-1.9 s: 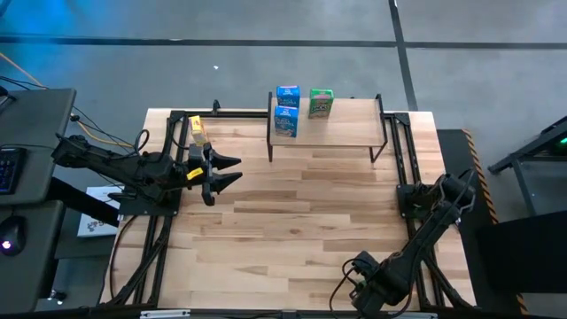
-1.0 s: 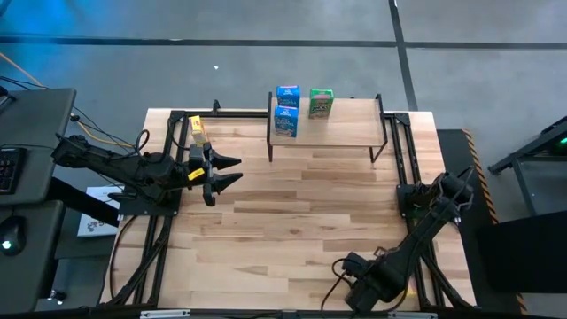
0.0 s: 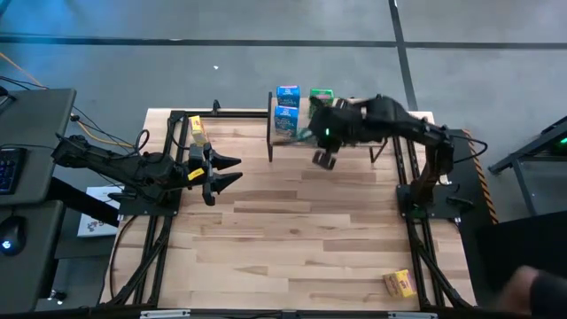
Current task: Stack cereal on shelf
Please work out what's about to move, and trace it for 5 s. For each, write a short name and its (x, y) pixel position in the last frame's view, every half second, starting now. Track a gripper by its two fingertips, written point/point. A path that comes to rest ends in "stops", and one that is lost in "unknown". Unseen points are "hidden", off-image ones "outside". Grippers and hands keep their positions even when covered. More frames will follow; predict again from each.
green cereal box: (315, 130) (321, 113) (321, 119) stops
robot's right gripper: (319, 139)/(321, 135) (331, 125)/(334, 121) (327, 125)/(329, 121) (327, 126)/(330, 122) (322, 126)/(328, 117) (318, 120)/(324, 110) (326, 116)/(332, 106) (329, 150)/(335, 144) (322, 145)/(322, 145) (325, 137)/(326, 137) (330, 130)/(330, 130)

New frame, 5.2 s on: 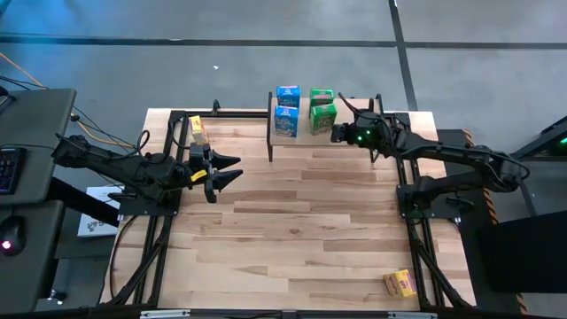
yellow cereal box: (400, 284) (400, 284) (400, 284) (400, 284) (400, 284) (400, 284) (400, 284) (400, 284) (400, 284) (400, 284) (386, 268)
robot's right gripper: (332, 127)/(332, 127) (346, 138)/(346, 138) (344, 138)/(344, 138) (330, 142)/(330, 140) (337, 172)/(337, 170) (382, 259)/(403, 252) (393, 284)/(417, 278) (389, 285)/(413, 279) (392, 284)/(411, 278) (395, 283)/(409, 279) (395, 285)/(404, 280)

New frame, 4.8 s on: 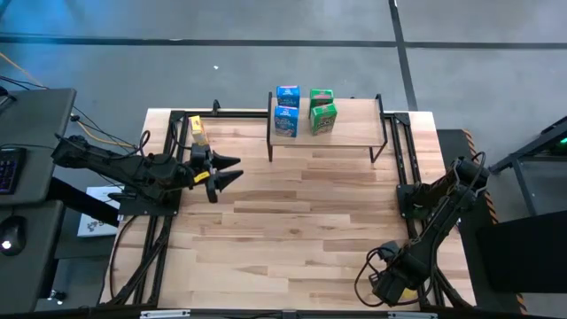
yellow cereal box: (400, 284) (365, 246) (354, 164) (355, 134) (358, 121) (360, 112) stops
robot's right gripper: (396, 283)/(407, 279) (371, 260)/(377, 256) (357, 156)/(361, 157) (377, 111)/(386, 110) (359, 114)/(367, 112) (355, 115)/(363, 114) (358, 112)/(366, 110) (358, 111)/(369, 109) (354, 108)/(368, 105) (355, 102)/(369, 99) (359, 99)/(372, 96)

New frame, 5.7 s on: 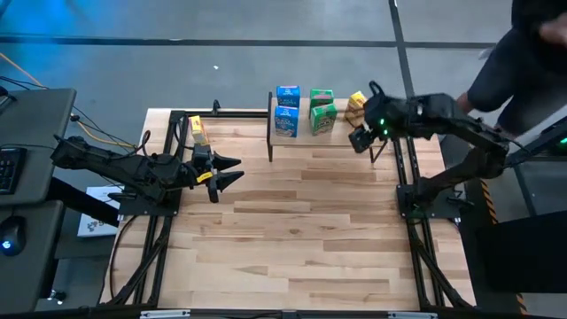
robot's right gripper: (353, 132)/(365, 125) (336, 162)/(345, 157) (341, 152)/(347, 149) (348, 150)/(349, 150) (339, 148)/(339, 148) (351, 129)/(351, 129) (356, 121)/(356, 121) (364, 116)/(364, 116) (357, 123)/(357, 123) (351, 131)/(351, 131) (349, 134)/(349, 134)

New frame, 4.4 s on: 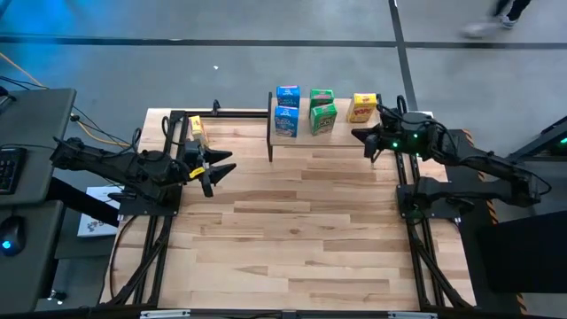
robot's left gripper: (232, 154)/(236, 164) (233, 158)/(237, 169) (233, 157)/(236, 167) (227, 147)/(233, 155) (212, 133)/(222, 136) (212, 132)/(222, 137) (212, 130)/(222, 135) (212, 131)/(222, 134) (208, 131)/(220, 135) (207, 134)/(221, 142) (187, 124)/(204, 125)

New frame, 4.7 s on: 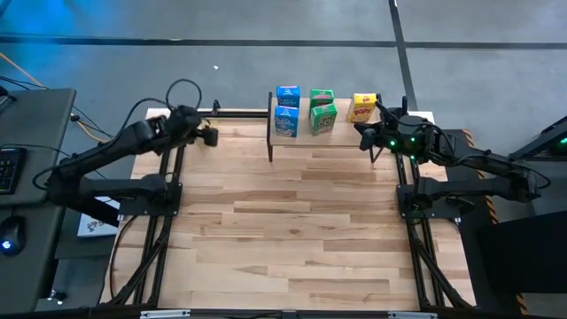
yellow cereal box: (198, 131) (198, 131) (198, 131) (200, 135) (201, 135) (202, 134) (203, 134) (205, 136) (207, 121) (221, 101) (244, 126)
robot's left gripper: (198, 127)/(214, 131) (186, 128)/(203, 126) (181, 128)/(198, 125) (185, 129)/(201, 126) (186, 133)/(202, 129) (187, 135)/(203, 130) (194, 134)/(206, 131) (198, 133)/(206, 131) (198, 124)/(206, 123) (214, 105)/(221, 105) (230, 99)/(235, 103)
robot's right gripper: (354, 124)/(354, 124) (356, 122)/(356, 122) (356, 122)/(356, 122) (356, 122)/(356, 122) (356, 122)/(356, 122) (356, 122)/(356, 122) (356, 122)/(356, 122) (356, 122)/(356, 122) (356, 122)/(356, 122) (355, 122)/(355, 122) (336, 126)/(336, 126)

